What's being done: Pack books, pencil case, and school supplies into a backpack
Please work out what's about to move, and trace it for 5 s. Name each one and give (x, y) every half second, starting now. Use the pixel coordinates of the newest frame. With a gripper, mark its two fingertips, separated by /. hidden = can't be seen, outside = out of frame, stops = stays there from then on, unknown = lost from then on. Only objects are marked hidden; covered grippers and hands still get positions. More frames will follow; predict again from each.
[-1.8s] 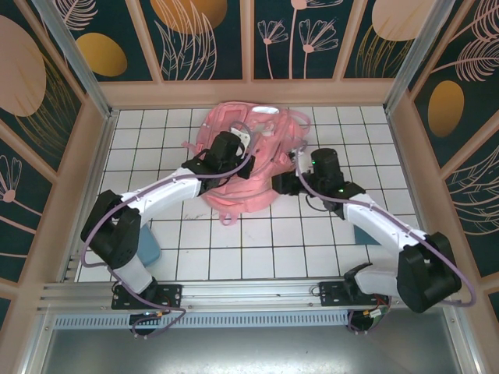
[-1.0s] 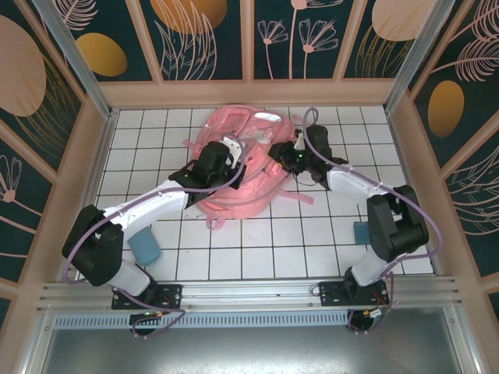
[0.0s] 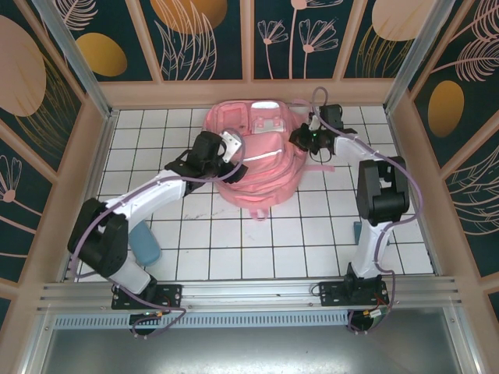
robot's left gripper: (229, 152)/(246, 165) (252, 152)/(261, 171) (256, 158)/(262, 176) (255, 158)/(259, 173) (253, 161)/(253, 161) (245, 155)/(245, 155) (243, 155)/(243, 156) (242, 155)/(243, 156) (240, 151)/(240, 152) (245, 150)/(245, 151) (244, 151)/(245, 152)
robot's right gripper: (290, 138)/(292, 139) (303, 133)/(319, 142) (305, 133)/(322, 142) (308, 129)/(324, 137) (302, 139)/(314, 138) (293, 158)/(301, 149) (288, 162)/(292, 155) (288, 155)/(288, 155) (280, 162)/(280, 162) (264, 177)/(265, 175) (285, 162)/(293, 153)

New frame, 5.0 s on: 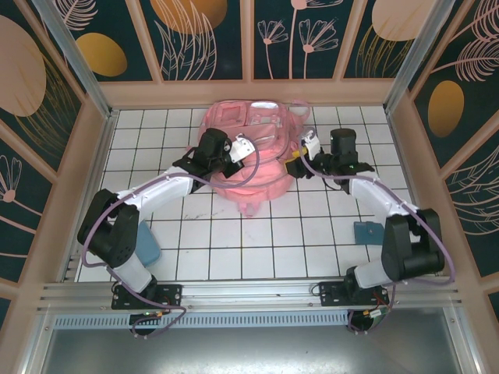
pink backpack: (249, 152) (249, 152) (249, 152) (247, 152) (246, 152) (247, 154) (247, 157) (245, 157) (241, 156) stops
robot's left gripper: (244, 151)/(245, 152) (244, 153)/(244, 153) (244, 152)/(244, 152) (243, 152)/(243, 152) (241, 156)/(242, 156) (241, 158)/(241, 158) (239, 161)/(240, 161) (223, 145)/(240, 156) (246, 170)/(258, 170) (253, 180)/(260, 179) (256, 178)/(256, 178)
robot's right gripper: (285, 162)/(293, 153) (279, 166)/(284, 157) (279, 162)/(280, 162) (274, 163)/(274, 163) (271, 172)/(279, 167) (284, 155)/(291, 163) (278, 149)/(281, 156) (264, 153)/(264, 155) (254, 151)/(255, 153) stops

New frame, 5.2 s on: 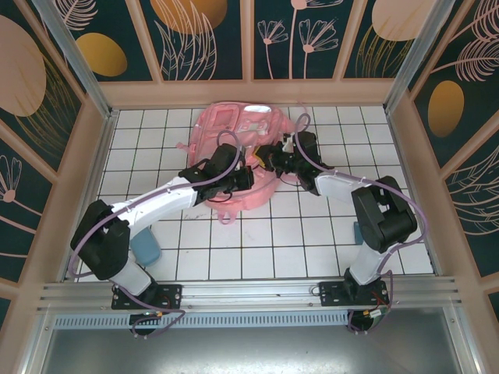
light blue pencil case: (141, 238) (141, 238) (141, 238) (141, 238) (141, 238) (141, 238) (141, 238) (141, 238) (141, 238) (141, 238) (154, 219)
small teal wallet: (370, 233) (370, 233) (370, 233) (370, 233) (370, 233) (370, 233) (370, 233) (365, 228) (355, 216) (344, 206) (342, 204)
robot's left gripper: (253, 178)/(253, 178) (226, 183)/(226, 183) (204, 174)/(205, 174) (194, 169)/(194, 169) (169, 179)/(185, 174) (167, 163)/(191, 157) (169, 161)/(194, 156) (173, 160)/(198, 153) (162, 183)/(189, 172) (132, 228)/(156, 210) (142, 237)/(160, 218)
robot's right gripper: (254, 152)/(255, 153) (267, 151)/(267, 152) (273, 152)/(273, 153) (266, 153)/(267, 154) (262, 151)/(273, 160) (331, 165)/(351, 181) (367, 208)/(382, 229) (362, 217)/(375, 238) (334, 192)/(351, 209) (321, 169)/(342, 184) (315, 166)/(335, 180)

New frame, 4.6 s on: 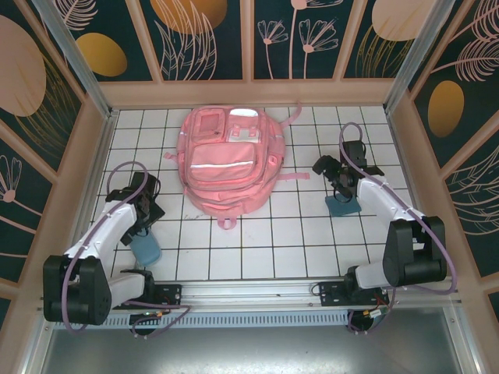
light blue pencil case: (141, 238) (157, 215) (172, 191) (188, 167) (223, 158) (258, 149) (287, 143) (294, 147) (298, 150) (286, 158) (257, 169)
robot's left gripper: (131, 234)/(153, 215) (144, 234)/(160, 217) (149, 214)/(159, 203) (183, 164)/(192, 153) (198, 159)/(206, 146) (189, 161)/(207, 147) (221, 167)/(241, 176) (229, 165)/(242, 182) (230, 162)/(240, 179) (237, 150)/(238, 151) (245, 138)/(245, 138)
robot's right gripper: (319, 167)/(339, 182) (315, 166)/(334, 180) (300, 166)/(320, 177) (220, 170)/(238, 169) (201, 169)/(212, 168) (241, 157)/(246, 158) (291, 154)/(296, 157) (297, 158)/(301, 161) (298, 156)/(303, 159) (291, 168)/(296, 171) (254, 179)/(258, 183)

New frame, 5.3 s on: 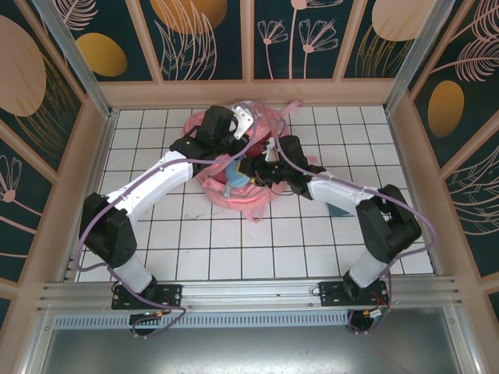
pink backpack: (235, 155) (237, 156) (236, 156) (242, 154) (245, 152) stops
light blue pencil case: (238, 166) (225, 156) (223, 157) hidden hidden hidden hidden hidden hidden hidden hidden
robot's left gripper: (247, 132)/(248, 133) (246, 130)/(247, 131) (245, 127)/(245, 127) (258, 125)/(258, 126) (256, 119)/(279, 123) (202, 166)/(214, 157) (216, 175)/(223, 167) (226, 175)/(230, 170) (229, 165)/(229, 164) stops
robot's right gripper: (236, 168)/(241, 171) (225, 157)/(229, 160) (225, 154)/(234, 161) (257, 165)/(263, 172) (278, 179)/(290, 185) (265, 183)/(281, 190) (257, 181)/(274, 187) (256, 180)/(271, 186) (237, 183)/(249, 184) (236, 183)/(244, 184) (244, 180)/(245, 180)

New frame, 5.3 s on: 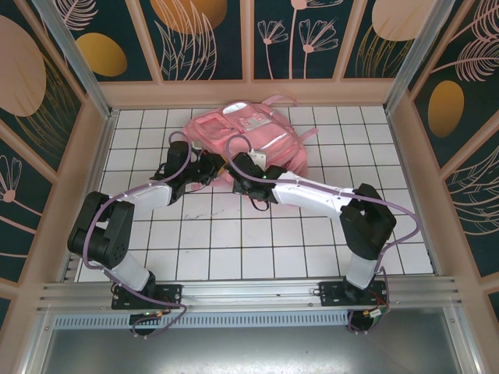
pink backpack: (247, 151) (247, 151) (247, 151) (247, 151) (247, 151) (247, 151) (246, 151) (244, 152) (242, 152) (238, 152) (233, 153)
robot's left gripper: (229, 162)/(229, 161) (228, 164)/(229, 164) (228, 167)/(229, 165) (230, 166)/(231, 164) (231, 166)/(232, 164) (231, 165)/(232, 163) (228, 163)/(228, 162) (230, 166)/(230, 165) (226, 168)/(226, 168) (219, 168)/(219, 168) (192, 169)/(204, 158)
robot's right gripper: (247, 179)/(247, 179) (262, 180)/(262, 180) (252, 178)/(263, 177) (240, 181)/(251, 182) (243, 184)/(252, 186) (244, 182)/(250, 183) (250, 175)/(251, 175) (261, 175)/(263, 174) (282, 172)/(290, 171) (272, 173)/(285, 170) (251, 180)/(263, 174)

